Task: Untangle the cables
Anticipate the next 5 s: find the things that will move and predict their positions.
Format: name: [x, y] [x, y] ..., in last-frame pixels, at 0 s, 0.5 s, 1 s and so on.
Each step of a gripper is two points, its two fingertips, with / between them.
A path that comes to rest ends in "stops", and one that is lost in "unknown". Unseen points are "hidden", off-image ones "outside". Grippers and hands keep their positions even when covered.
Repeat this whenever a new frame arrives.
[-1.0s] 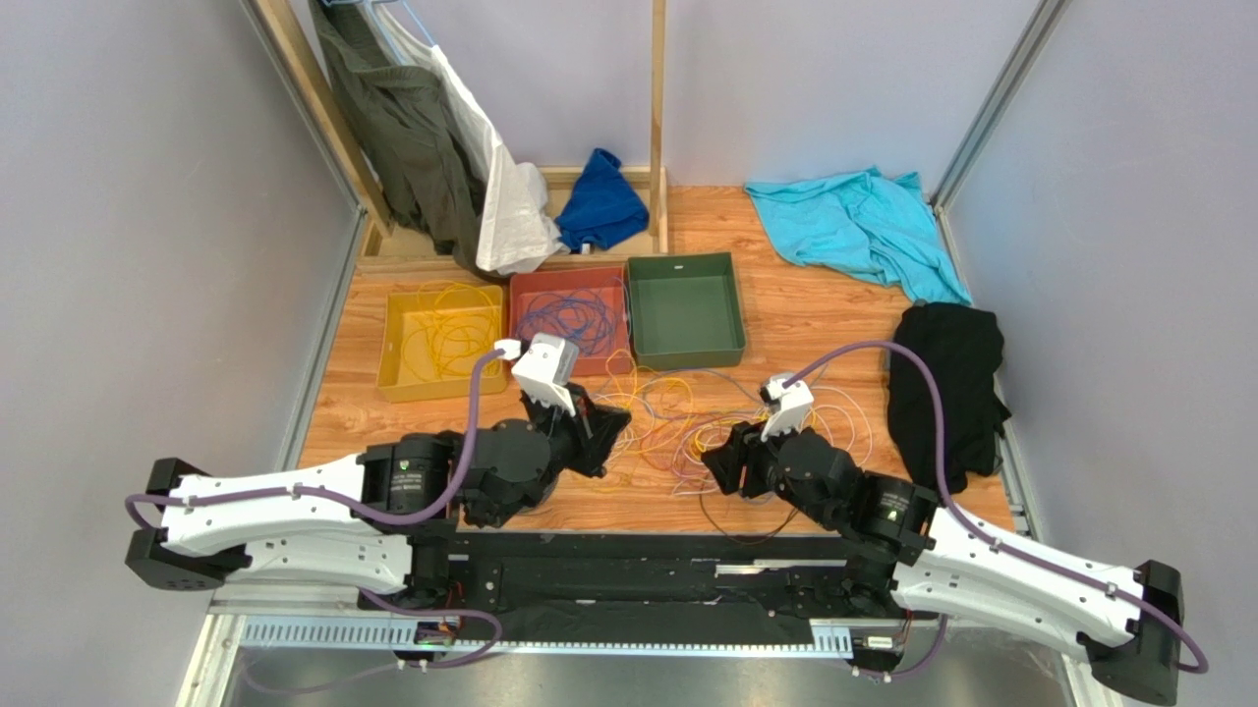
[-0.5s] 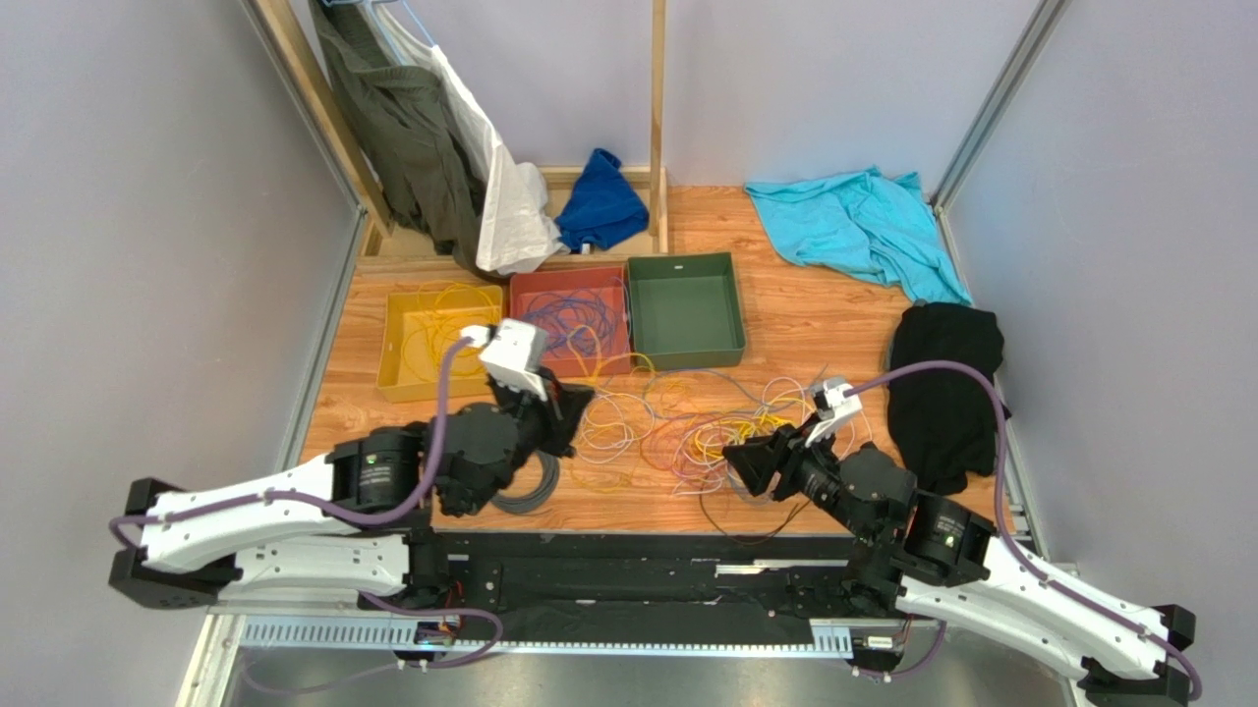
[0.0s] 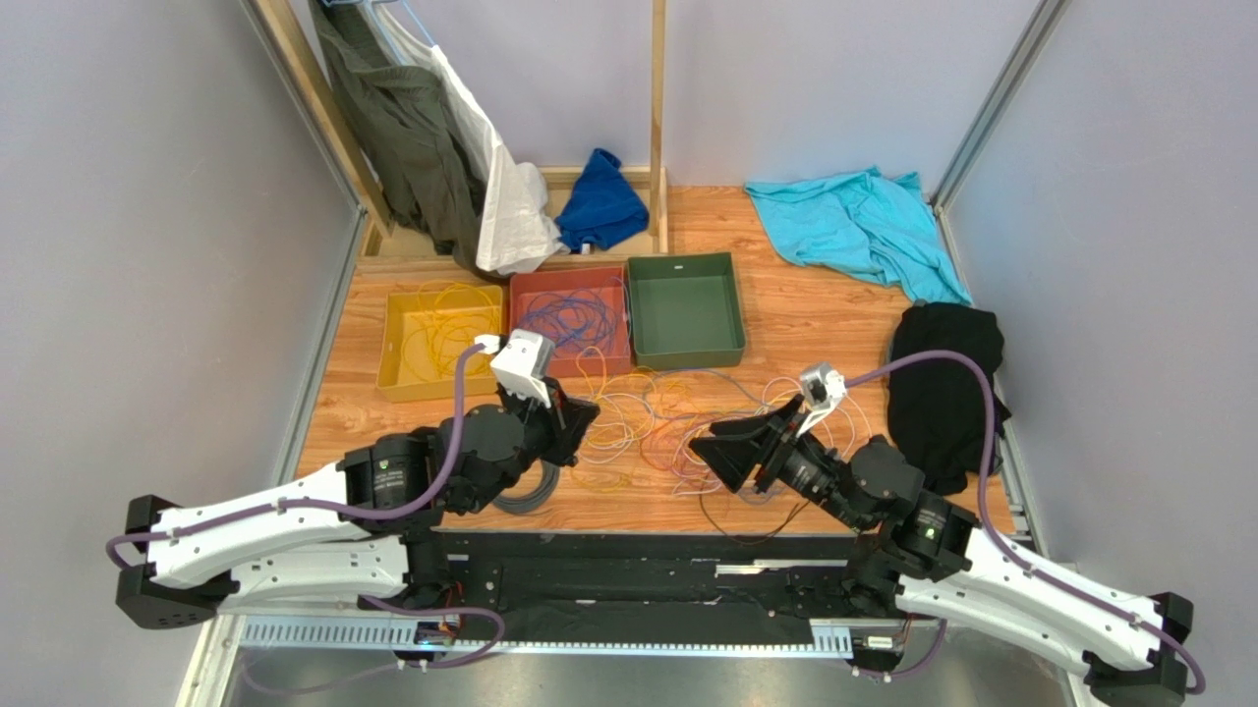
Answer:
yellow cable: [613, 409] [625, 409] [664, 365] [672, 337] [662, 373] [652, 405] [643, 413] [561, 388] [504, 391] [583, 399] [609, 399]
robot's left gripper: [597, 405]/[597, 405] [616, 410]/[616, 410] [569, 405]/[617, 422] [543, 396]/[595, 410] [538, 373]/[584, 396] [617, 393]/[660, 433] [627, 371]/[671, 402] [577, 368]/[577, 368] [461, 371]/[461, 371] [561, 362]/[561, 362] [579, 364]/[579, 364]
robot's right gripper: [691, 441]/[709, 426] [653, 426]/[669, 413] [680, 382]/[680, 382] [746, 310]/[746, 310] [690, 373]/[690, 373] [677, 384]/[677, 384] [660, 405]/[660, 405] [688, 406]/[688, 406] [715, 400]/[715, 400] [635, 425]/[660, 394] [607, 405]/[607, 405]

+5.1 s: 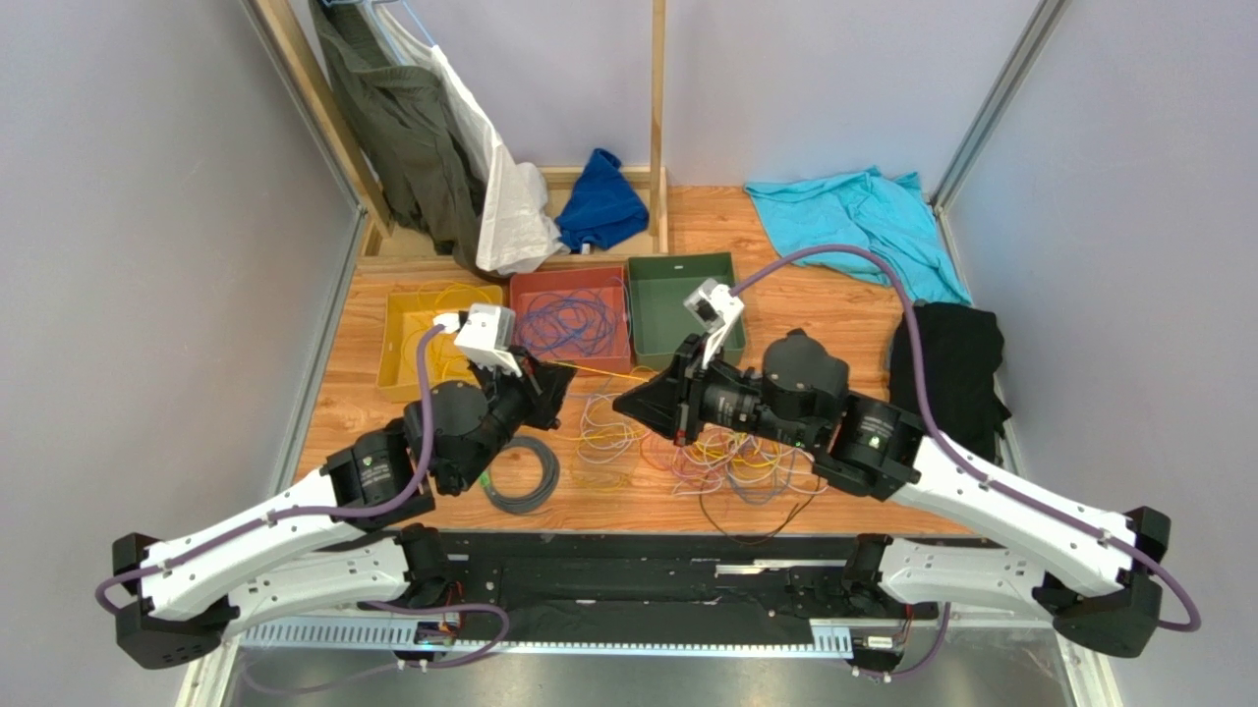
yellow cable: [609, 399] [665, 367] [685, 404] [663, 450] [676, 484] [649, 418] [543, 368] [456, 305] [452, 330] stops
robot's left gripper: [574, 363]/[574, 363] [489, 372]/[528, 371] [487, 364]/[531, 373] [605, 377]/[639, 424] [653, 379]/[679, 434] [647, 379]/[647, 379] [514, 288]/[514, 288] [435, 273]/[435, 273] [408, 252]/[408, 252] [392, 287]/[392, 287] [376, 306]/[413, 290]
robot's right gripper: [616, 398]/[616, 398] [741, 353]/[741, 353] [731, 355]/[731, 355] [700, 371]/[700, 371] [677, 388]/[677, 388] [672, 409]/[691, 384] [673, 428]/[706, 403] [703, 455]/[728, 436] [702, 464]/[727, 447] stops

